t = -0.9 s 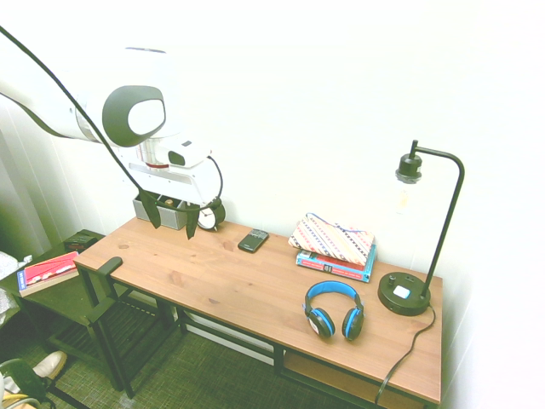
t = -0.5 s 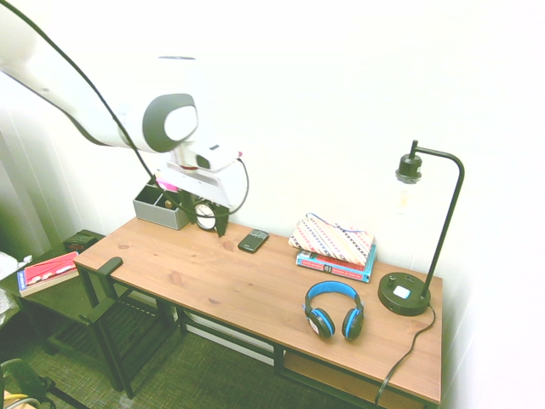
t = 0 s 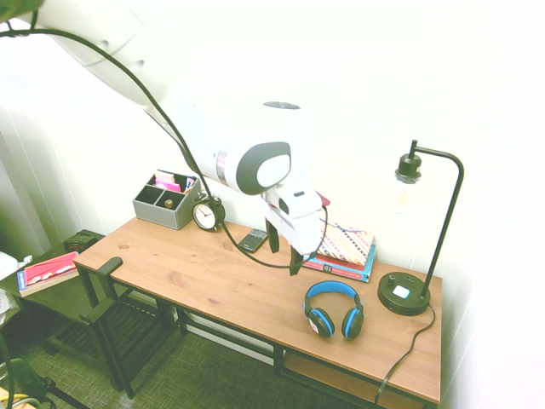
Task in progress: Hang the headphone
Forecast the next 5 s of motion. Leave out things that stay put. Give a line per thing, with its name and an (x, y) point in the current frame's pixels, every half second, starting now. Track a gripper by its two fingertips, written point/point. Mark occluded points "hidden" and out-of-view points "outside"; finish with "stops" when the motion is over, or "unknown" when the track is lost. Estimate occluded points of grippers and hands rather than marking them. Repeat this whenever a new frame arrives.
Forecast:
blue and black headphones: (334, 311) (334, 311) (334, 311) (334, 311) (335, 312) (339, 303) (252, 222) (155, 247) (101, 277) (75, 316) (80, 332)
gripper: (289, 267)/(271, 247) (316, 299)/(297, 276) (334, 299)/(314, 278) (335, 294)/(321, 280) (326, 293)/(320, 287) (315, 278)/(314, 276) (231, 202)/(230, 201) (131, 228)/(130, 228) (84, 256)/(83, 255) (56, 291)/(55, 291) (65, 311)/(65, 311)

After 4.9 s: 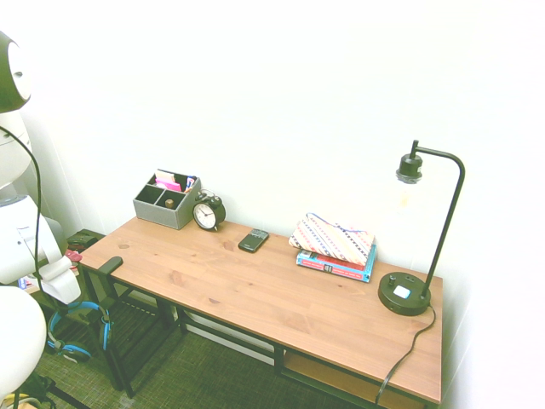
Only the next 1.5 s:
blue and black headphones: (79, 332) (88, 330) (98, 330) (104, 331)
gripper: (64, 311)/(63, 311) (76, 308)/(76, 308) (80, 311)/(79, 311) (78, 301)/(75, 299)

